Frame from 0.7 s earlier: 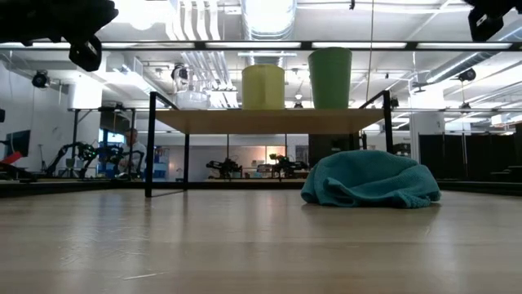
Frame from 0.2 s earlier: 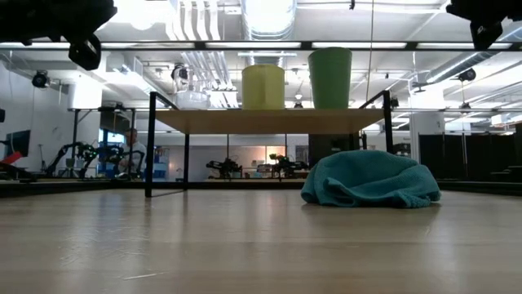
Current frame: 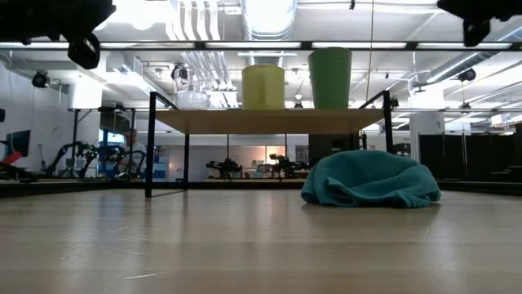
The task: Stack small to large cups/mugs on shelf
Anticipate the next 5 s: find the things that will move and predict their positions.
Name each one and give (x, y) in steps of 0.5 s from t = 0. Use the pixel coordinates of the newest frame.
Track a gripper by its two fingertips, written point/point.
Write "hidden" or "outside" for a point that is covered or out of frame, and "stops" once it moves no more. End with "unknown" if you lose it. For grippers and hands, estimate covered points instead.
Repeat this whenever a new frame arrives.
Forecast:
robot's left gripper: (116, 10)/(113, 5) (115, 7)/(112, 3) (115, 15)/(112, 11) (123, 34)/(120, 30) (125, 46)/(122, 42) (125, 57)/(123, 54) (126, 63)/(123, 59) stops
robot's right gripper: outside/(439, 3) (413, 30)/(410, 35) (405, 52)/(402, 56) stops

